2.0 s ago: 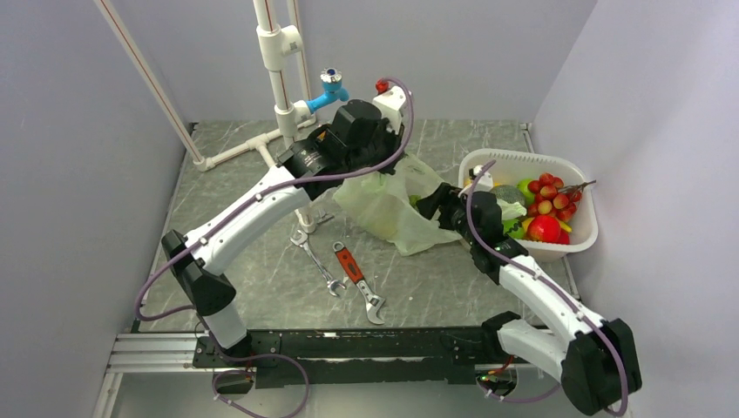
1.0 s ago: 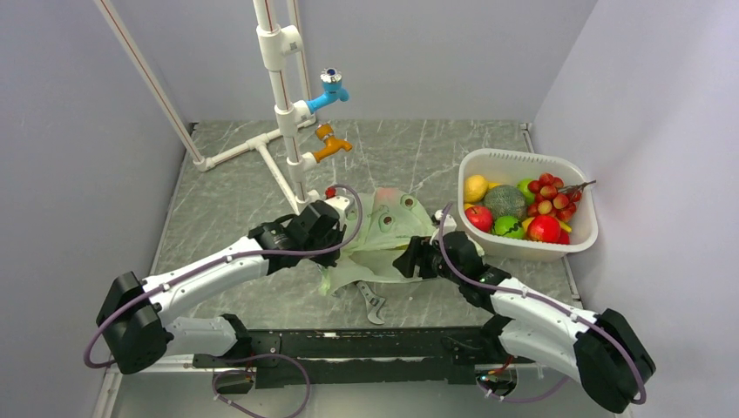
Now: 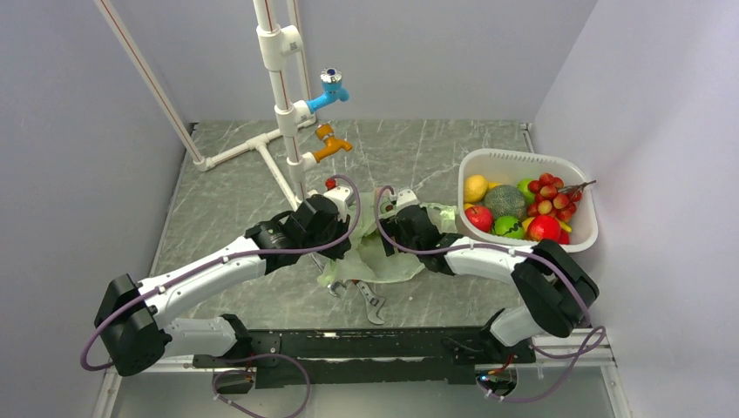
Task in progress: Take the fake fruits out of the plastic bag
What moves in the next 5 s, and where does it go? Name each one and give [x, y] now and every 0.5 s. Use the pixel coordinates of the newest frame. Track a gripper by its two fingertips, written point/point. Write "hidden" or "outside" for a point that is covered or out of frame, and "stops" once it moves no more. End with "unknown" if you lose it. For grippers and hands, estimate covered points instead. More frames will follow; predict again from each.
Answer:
robot's right gripper: [386, 239]/[412, 229] [386, 234]/[404, 226] [377, 234]/[391, 227] [374, 238]/[387, 230] [378, 243]/[403, 232] [372, 243]/[399, 231] [376, 252]/[405, 239] [375, 256]/[403, 243] [368, 249]/[393, 236] [362, 244]/[389, 230] [365, 251]/[391, 237]

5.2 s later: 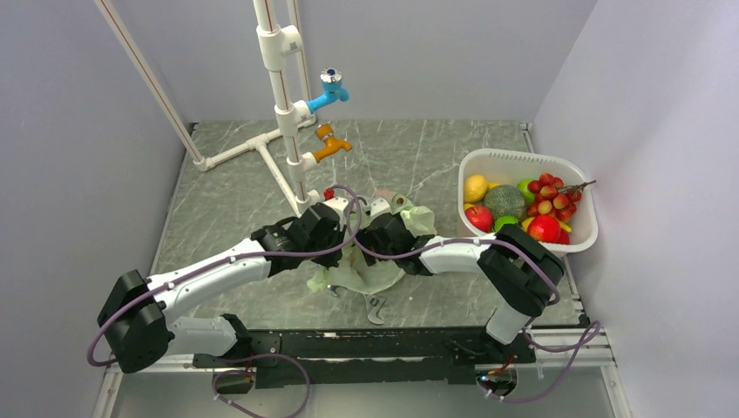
yellow starfruit: hidden hidden [368, 242] [368, 241] [371, 245] [384, 239] [404, 231] [423, 222] [443, 213] [462, 205] [481, 197]
robot's left gripper: [341, 256]/[341, 256] [344, 252]/[344, 252] [343, 238]/[343, 238] [341, 247]/[341, 247] [346, 245]/[346, 245] [342, 244]/[342, 244] [338, 247]/[338, 247] stops
robot's right gripper: [367, 250]/[390, 237] [371, 247]/[386, 238] [374, 252]/[381, 247] [373, 250]/[381, 244] [377, 252]/[384, 246] [376, 244]/[383, 238] [390, 223]/[400, 218] [410, 194]/[421, 191] [490, 185]/[501, 190] [476, 193]/[502, 212] [431, 187]/[463, 192]

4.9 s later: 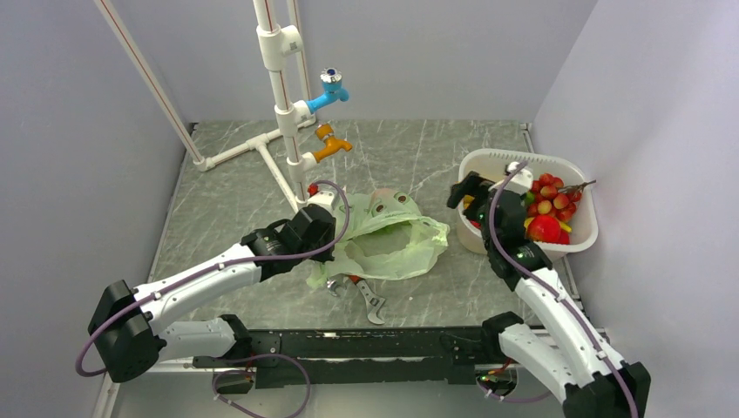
robot's right gripper: [454, 186]/[485, 198] [364, 235]/[380, 221] [362, 251]/[374, 242] [359, 241]/[379, 235] [365, 239]/[387, 237] [353, 229]/[380, 225] [354, 229]/[383, 225] [364, 227]/[376, 226] [370, 229]/[370, 229] [367, 224]/[367, 224] [373, 232]/[373, 232]

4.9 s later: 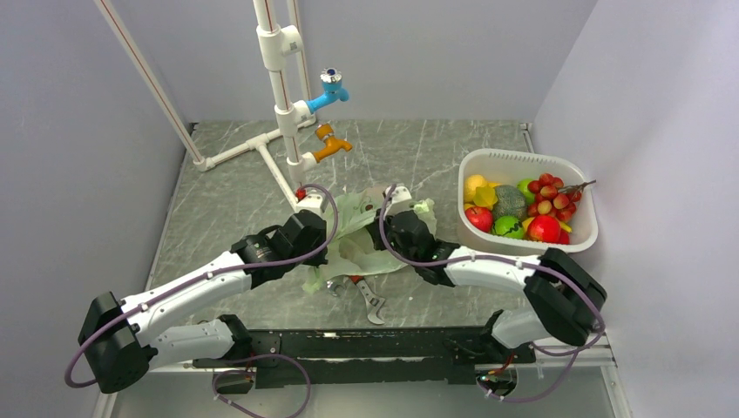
green grape bunch: hidden [387, 219] hidden hidden hidden hidden hidden hidden [368, 226] [375, 218] [385, 189]
robot's right gripper: [368, 226]/[368, 226] [377, 236]/[377, 236] [377, 218]/[378, 218] [374, 248]/[385, 245] [354, 228]/[383, 219] [355, 223]/[383, 212] [364, 220]/[365, 219] [363, 224]/[363, 223] [376, 252]/[376, 252] [377, 238]/[377, 238] [390, 207]/[390, 207]

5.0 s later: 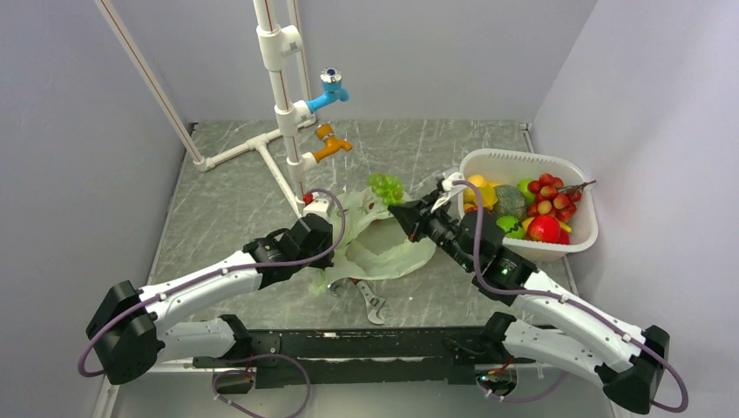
green grape bunch: [386, 188] [460, 167] hidden hidden hidden [508, 204] stops
round red fruit: hidden hidden hidden hidden hidden [374, 212] hidden hidden hidden hidden [366, 230]
robot's left gripper: [333, 253]/[333, 253] [333, 253]/[333, 253] [332, 254]/[332, 254] [332, 253]/[332, 253] [334, 250]/[334, 250] [338, 245]/[338, 245] [346, 245]/[346, 245] [345, 246]/[345, 246] [341, 251]/[341, 251] [341, 251]/[341, 251] [334, 250]/[334, 250]
robot's right gripper: [391, 205]/[392, 204] [445, 176]/[447, 176] [503, 187]/[511, 193] [467, 177]/[498, 192] [365, 224]/[386, 203] [372, 242]/[386, 234] [366, 222]/[388, 215] [355, 216]/[384, 208] [358, 215]/[381, 207] [359, 215]/[375, 208] [363, 227]/[380, 220]

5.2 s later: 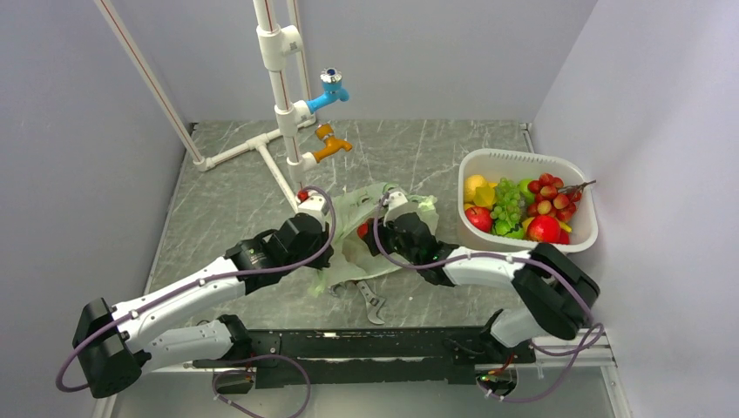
round red fruit: [366, 230] [366, 230] [374, 207] [429, 189] [482, 176] [484, 185] hidden hidden [547, 204] stops
robot's right gripper: [364, 236]/[380, 228] [360, 243]/[375, 233] [367, 219]/[384, 208] [419, 180]/[440, 177] [471, 178]/[490, 187] [483, 185]/[501, 197] [519, 191]/[532, 207] [523, 189]/[539, 210] [507, 175]/[533, 200] [416, 175]/[449, 170] [368, 210]/[383, 193]

